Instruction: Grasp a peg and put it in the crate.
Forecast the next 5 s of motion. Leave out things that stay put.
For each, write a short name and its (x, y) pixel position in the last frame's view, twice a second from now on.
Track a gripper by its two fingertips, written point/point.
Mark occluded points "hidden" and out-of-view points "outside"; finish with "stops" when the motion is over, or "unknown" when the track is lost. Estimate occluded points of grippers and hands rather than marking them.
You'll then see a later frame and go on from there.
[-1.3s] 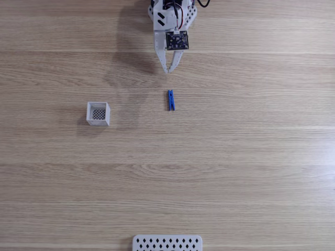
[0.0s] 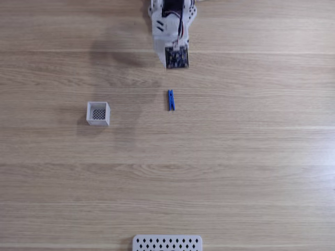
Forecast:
blue clothes peg: (171, 100) hidden hidden hidden hidden (147, 111) (116, 111) (85, 111) (93, 113) (97, 114) (97, 114)
gripper: (168, 65)/(168, 65) (168, 86)/(173, 86) (168, 101)/(184, 101) (161, 100)/(177, 101) (162, 98)/(164, 98) (148, 120)/(151, 120) (101, 106)/(104, 107) (86, 112)/(89, 114) (85, 113)/(96, 120) (85, 112)/(89, 114) (86, 110)/(86, 110)

